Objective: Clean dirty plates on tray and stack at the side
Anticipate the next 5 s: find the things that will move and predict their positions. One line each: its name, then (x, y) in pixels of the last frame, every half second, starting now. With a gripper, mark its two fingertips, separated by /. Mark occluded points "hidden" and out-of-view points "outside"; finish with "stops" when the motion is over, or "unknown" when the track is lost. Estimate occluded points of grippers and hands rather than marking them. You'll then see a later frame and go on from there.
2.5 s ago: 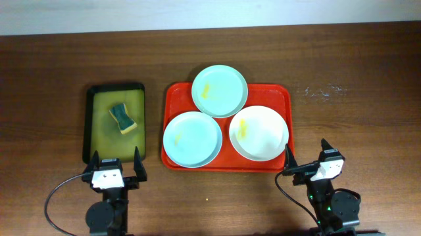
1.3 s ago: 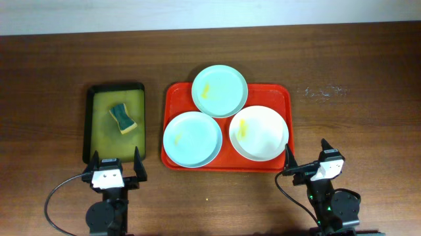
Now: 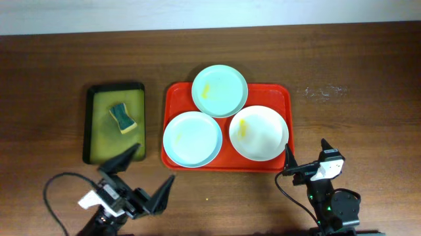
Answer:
green and yellow sponge: (122, 118) (122, 118) (122, 118) (123, 119) (122, 117) (119, 116) (121, 122) (136, 124) (177, 135) (190, 136) (190, 136)
robot's left gripper: (138, 142)/(172, 171) (118, 129)/(154, 132) (107, 117)/(141, 108) (106, 114)/(125, 103) (121, 117)/(121, 117) (109, 95)/(109, 95) (101, 94)/(101, 94) (131, 100)/(131, 100) (200, 139)/(200, 139) (186, 122)/(206, 121) (136, 133)/(173, 127)

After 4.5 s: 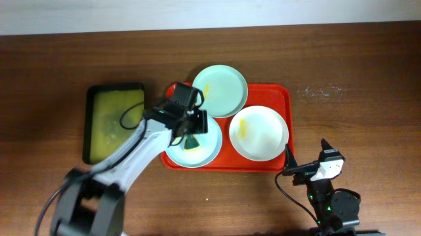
green and yellow sponge: (190, 136) (190, 136) (190, 136) (190, 136) (190, 136) (190, 136) (190, 136) (190, 136) (190, 136) (185, 138) (182, 139)
robot's left gripper: (186, 122)/(206, 121) (136, 133)/(173, 127) (115, 141)/(149, 128) (116, 145)/(150, 132) (116, 146)/(150, 134) (116, 146)/(150, 134) (117, 146)/(149, 134) (146, 140)/(161, 135) (184, 140)/(194, 138) (179, 140)/(179, 140) (181, 140)/(191, 138)
robot's right gripper: (287, 145)/(321, 140) (287, 145)/(321, 140) (275, 149)/(305, 133) (264, 119)/(292, 108) (223, 113)/(252, 112) (217, 131)/(227, 131) (220, 136)/(224, 136) (221, 136)/(221, 136) stops

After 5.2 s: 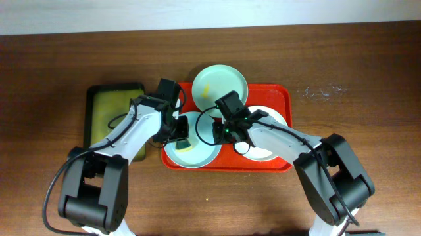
green and yellow sponge: (182, 139) (173, 142) (196, 138) (186, 137) (181, 148) (163, 133) (125, 123) (114, 123) stops
light blue plate: (193, 139) (193, 139) (192, 139) (192, 140) (192, 140) (197, 136) hidden hidden (220, 105) (257, 93) (294, 81)
robot's left gripper: (176, 139)/(186, 137) (172, 141)/(172, 141) (196, 135)/(196, 135) (171, 137)/(171, 137) (186, 147)/(186, 147) (169, 134)/(169, 134) (113, 117)/(113, 117) (107, 118)/(107, 118) stops
robot's right gripper: (220, 136)/(220, 136) (220, 136)/(220, 136) (220, 136)/(220, 136) (220, 136)/(220, 136) (220, 136)/(220, 136) (220, 137)/(220, 137) (217, 104)/(217, 104) (212, 91)/(212, 91) (225, 90)/(225, 90) (226, 94)/(226, 94) (325, 83)/(325, 83)

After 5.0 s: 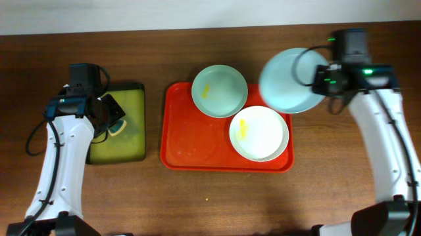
green and yellow sponge: (116, 125) (116, 125) (116, 125) (116, 125) (116, 125) (116, 125) (116, 125) (146, 128) (182, 132) (190, 131) (193, 129)
light blue plate: (294, 81) (335, 101) (332, 104) stops
pale green plate: (220, 91) (220, 91) (220, 91) (220, 91) (216, 96) (202, 119) (197, 133) (195, 131) (193, 129) stops
robot's left gripper: (109, 120)/(109, 120) (109, 120)/(109, 120) (109, 119)/(109, 119) (109, 119)/(109, 119) (109, 119)/(109, 119) (109, 119)/(109, 119) (109, 119)/(109, 119) (131, 117)/(131, 117) (190, 128)/(190, 128) (166, 129)/(166, 129) (198, 123)/(198, 123)
robot's right gripper: (325, 83)/(325, 83) (363, 114)/(363, 114) (331, 86)/(346, 98) (246, 91)/(262, 91) (242, 95)/(246, 95) (221, 112)/(221, 112) (215, 117)/(227, 112) (221, 121)/(221, 121) stops

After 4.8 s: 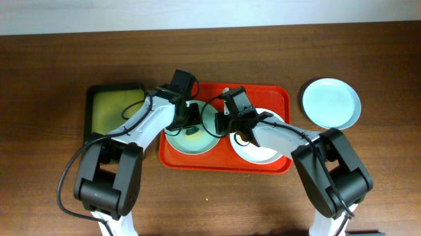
green and yellow sponge: (191, 128) (189, 130) (181, 134) (189, 139) (173, 133) (146, 121) (127, 123) (127, 123) (127, 123) (136, 124) (151, 127)
pale green plate: (192, 127) (193, 127) (193, 127) (194, 127) (195, 127) (210, 108) (230, 99) (258, 108) (311, 102) (332, 100) (332, 102)
robot's left gripper: (190, 122)/(190, 122) (183, 128)/(183, 128) (184, 130)/(184, 130) (187, 137)/(187, 137) (168, 129)/(168, 129) (135, 115)/(135, 115) (121, 117)/(121, 117) (121, 117)/(121, 117) (122, 117)/(122, 117) (122, 117)/(122, 117) (150, 121)/(150, 121)
robot's right gripper: (222, 121)/(222, 121) (222, 121)/(222, 121) (222, 121)/(222, 121) (222, 121)/(222, 121) (222, 120)/(222, 120) (224, 90)/(224, 90) (219, 82)/(219, 82) (264, 87)/(264, 87) (357, 106)/(357, 106) (354, 109)/(368, 125) (289, 112)/(316, 120)

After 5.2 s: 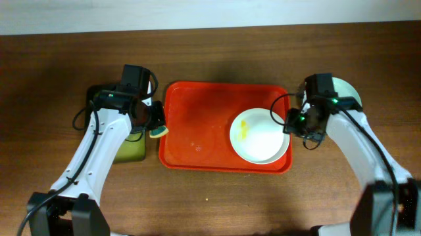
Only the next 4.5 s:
robot's right gripper: (285, 127)/(302, 132) (286, 139)/(294, 141) (288, 137)/(295, 138) (280, 136)/(283, 136) (284, 132)/(289, 133) (285, 140)/(288, 141) (287, 130)/(292, 131) (287, 137)/(292, 137) stops

